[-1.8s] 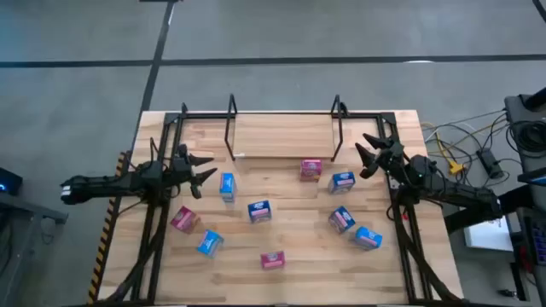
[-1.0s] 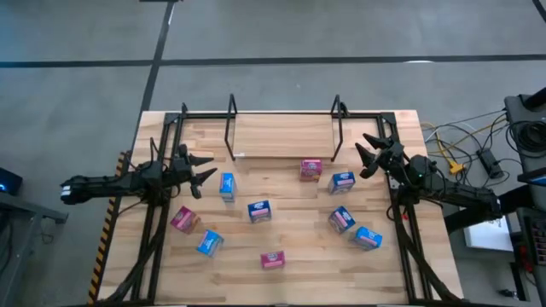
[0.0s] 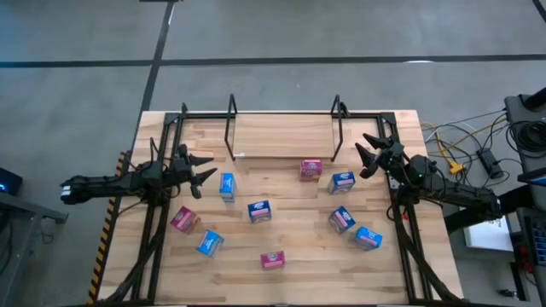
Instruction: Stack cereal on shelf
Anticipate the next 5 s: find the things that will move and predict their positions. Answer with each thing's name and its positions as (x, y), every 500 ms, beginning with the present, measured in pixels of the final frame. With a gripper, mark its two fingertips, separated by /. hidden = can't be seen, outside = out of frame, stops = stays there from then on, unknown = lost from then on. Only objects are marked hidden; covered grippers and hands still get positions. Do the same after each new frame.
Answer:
robot's left gripper: (215, 160)/(217, 168) (214, 159)/(217, 168) (202, 147)/(202, 155) (206, 149)/(206, 156) (190, 139)/(189, 147) (170, 133)/(171, 141) (172, 131)/(174, 141) (177, 130)/(180, 140) stops
robot's right gripper: (350, 146)/(357, 138) (351, 145)/(356, 139) (342, 149)/(344, 141) (313, 144)/(318, 134) (303, 145)/(308, 134) (311, 159)/(313, 148) (310, 165)/(311, 153) (308, 167)/(307, 153) (310, 170)/(311, 154) (311, 175)/(311, 159) (310, 171)/(310, 162)

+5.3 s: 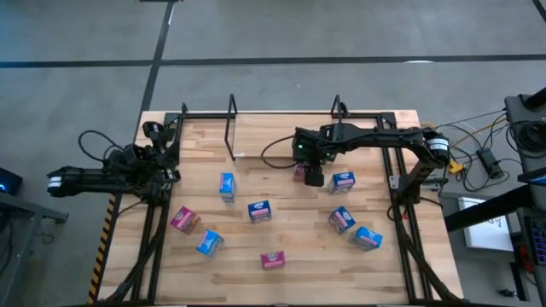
pink cereal box: (305, 170) (287, 150) (298, 122) (310, 114) (312, 116) (313, 116) (313, 116) hidden hidden hidden hidden
robot's right gripper: (304, 170)/(304, 161) (284, 147)/(284, 137) (301, 123)/(301, 115) (311, 113)/(311, 105) (313, 116)/(314, 108) (313, 116)/(314, 106) (312, 112)/(315, 101) (300, 130)/(301, 125) (311, 123)/(311, 123) (314, 118)/(314, 118) (314, 118)/(314, 118)

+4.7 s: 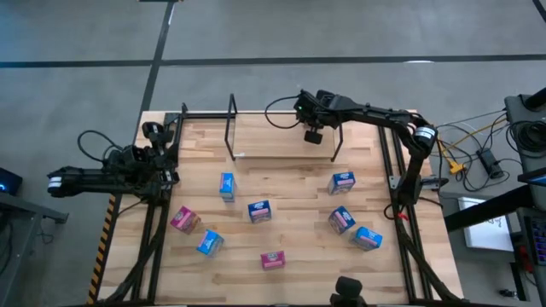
robot's left gripper: (175, 132)/(178, 143) (175, 132)/(178, 143) (183, 132)/(186, 143) (229, 135)/(232, 146) (261, 133)/(264, 144) (285, 112)/(288, 123) (300, 85)/(302, 97) (312, 89)/(311, 102) (311, 107)/(309, 114) (312, 101)/(311, 111) (312, 96)/(311, 112)
robot's right gripper: (314, 118)/(314, 118) (312, 121)/(312, 121) (301, 132)/(301, 132) (306, 144)/(306, 144) (310, 152)/(310, 152) (311, 159)/(311, 159) (314, 159)/(314, 159) stops

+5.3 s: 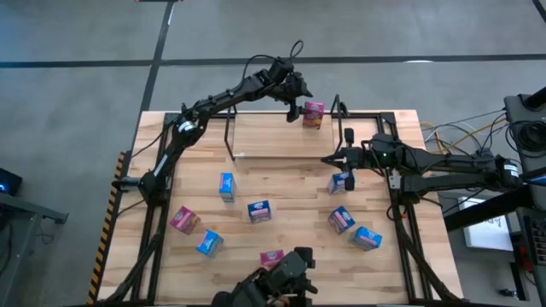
robot's left gripper: (312, 97)/(312, 112) (311, 100)/(311, 112) (311, 102)/(312, 112) (313, 104)/(314, 114) (313, 103)/(314, 113) (313, 103)/(314, 113) (310, 99)/(311, 109) (303, 118)/(299, 129) (273, 131)/(269, 144) (248, 142)/(244, 157) (238, 140)/(235, 156)
robot's right gripper: (320, 160)/(320, 160) (321, 160)/(321, 160) (321, 160)/(321, 160) (321, 160)/(321, 160) (321, 160)/(321, 160) (321, 160)/(321, 160) (321, 150)/(321, 150) (314, 145)/(314, 145) (306, 135)/(306, 135) (300, 134)/(300, 134) (304, 133)/(304, 133)

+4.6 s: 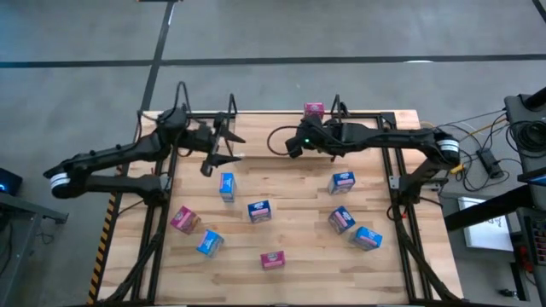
robot's left gripper: (245, 143)/(241, 158) (238, 139)/(234, 155) (237, 138)/(234, 154) (237, 137)/(234, 154) (236, 134)/(235, 150) stops
robot's right gripper: (302, 134)/(302, 134) (306, 131)/(306, 131) (309, 127)/(309, 127) (302, 125)/(302, 125) (305, 113)/(305, 113) (310, 108)/(312, 103) (310, 113)/(311, 100) (312, 113)/(313, 100) (313, 113)/(314, 102) stops

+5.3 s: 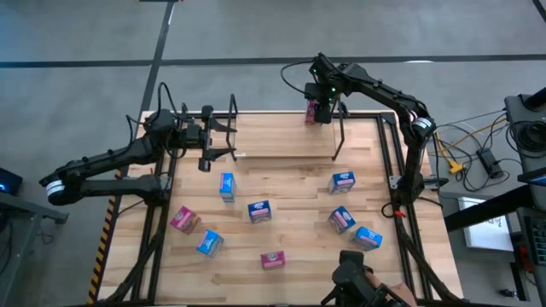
robot's left gripper: (237, 132)/(236, 148) (237, 132)/(236, 148) (237, 132)/(236, 148) (237, 132)/(236, 148) (237, 132)/(236, 148) (237, 132)/(236, 148) (238, 132)/(237, 148) (245, 138)/(243, 152) (234, 150)/(241, 156) (224, 172)/(236, 175) (220, 176)/(235, 181)
robot's right gripper: (315, 110)/(316, 102) (315, 110)/(316, 101) (312, 105)/(313, 95) (321, 114)/(322, 111) (324, 108)/(324, 108) (321, 113)/(321, 113) (310, 116)/(310, 116) (297, 136)/(297, 136) stops

